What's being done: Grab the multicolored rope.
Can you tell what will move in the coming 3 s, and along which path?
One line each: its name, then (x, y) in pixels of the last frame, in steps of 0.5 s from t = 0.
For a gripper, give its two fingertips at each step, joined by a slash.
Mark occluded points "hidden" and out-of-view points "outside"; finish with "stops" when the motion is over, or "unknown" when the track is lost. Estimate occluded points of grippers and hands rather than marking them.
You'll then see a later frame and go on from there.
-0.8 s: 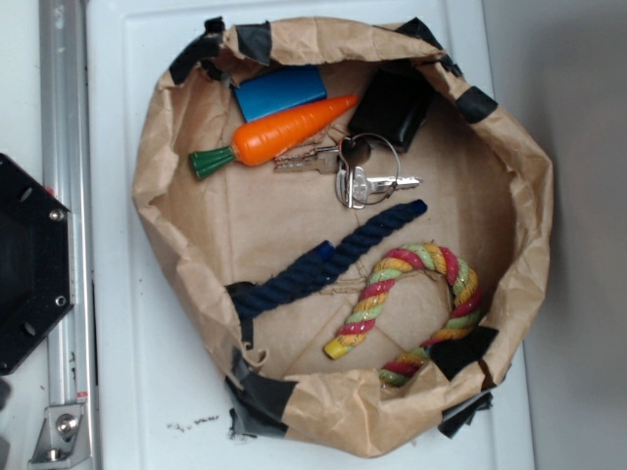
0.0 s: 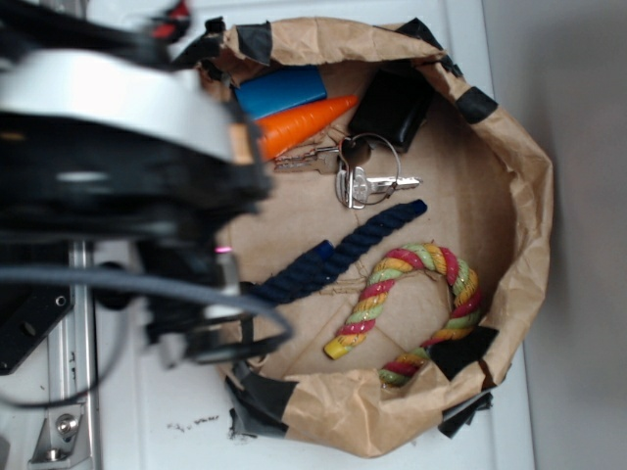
multicolored rope: (411, 307) (411, 307) (411, 307) (413, 311) (415, 305) (379, 292) (357, 284)
dark blue rope: (326, 258) (316, 254) (306, 249) (295, 241) stops
black robot gripper: (201, 147)/(196, 269) (295, 156)/(291, 271) (390, 164)/(387, 272) (431, 210)/(424, 280) (436, 225)/(431, 253) (370, 213)/(367, 243) (331, 206)/(328, 237)

